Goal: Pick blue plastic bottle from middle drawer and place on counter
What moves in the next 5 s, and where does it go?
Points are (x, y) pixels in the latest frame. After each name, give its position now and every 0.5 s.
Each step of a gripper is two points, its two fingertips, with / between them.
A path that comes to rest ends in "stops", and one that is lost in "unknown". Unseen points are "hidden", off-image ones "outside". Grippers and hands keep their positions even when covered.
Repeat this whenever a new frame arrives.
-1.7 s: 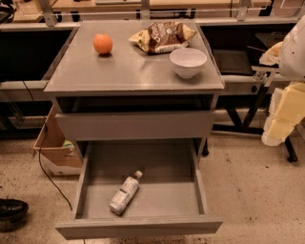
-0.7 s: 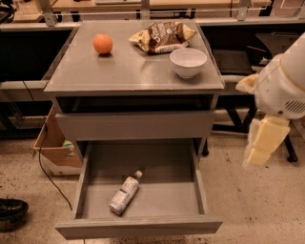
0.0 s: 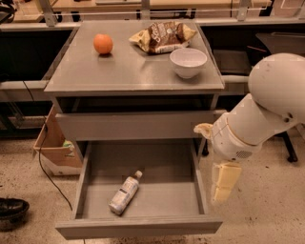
robot gripper: (194, 129)/(216, 203) (185, 131)/(211, 202) (165, 138)/(195, 203) (139, 149)/(173, 206) (113, 160)/(149, 208) (108, 160)/(145, 205) (103, 161)/(140, 203) (100, 161)/(136, 199) (100, 159)/(135, 193) (103, 159)/(137, 190) (109, 164)/(142, 193)

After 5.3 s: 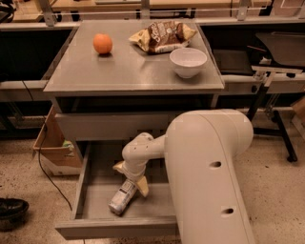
plastic bottle with blue-white label: (125, 193) (125, 193) (126, 193) (128, 190) (133, 183) (138, 174) (142, 163) (145, 160) (151, 146) (154, 126) (151, 107)
robot gripper: (113, 167)/(145, 196) (120, 177)/(142, 197) (124, 179)/(140, 195) (128, 176)/(141, 191) (134, 169)/(146, 186) (140, 160)/(151, 178) (145, 147)/(158, 167) (147, 142)/(160, 164) (154, 127)/(168, 150) (157, 106)/(171, 130) (154, 86)/(169, 111)

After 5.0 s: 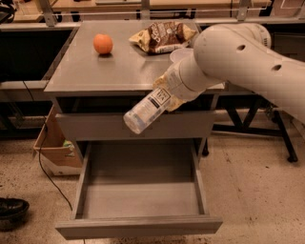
plastic bottle with blue-white label: (151, 107) (138, 91) (124, 75) (112, 63) (103, 60) (104, 59) (109, 59) (117, 59) (121, 59) (123, 61) (123, 61)
robot gripper: (154, 86)/(169, 111) (141, 70)/(155, 96) (127, 55)/(141, 80) (115, 43)/(129, 69) (106, 39)/(119, 64) (106, 39)/(119, 64) (110, 41)/(123, 62) (118, 40)/(131, 61) (120, 39)/(136, 63) (121, 37)/(141, 65) (123, 27)/(147, 63)

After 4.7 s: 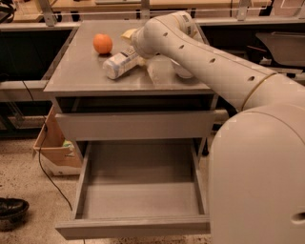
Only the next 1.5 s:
robot gripper: (121, 36)/(142, 66) (125, 23)/(150, 62) (128, 9)/(158, 59) (131, 0)/(164, 56)

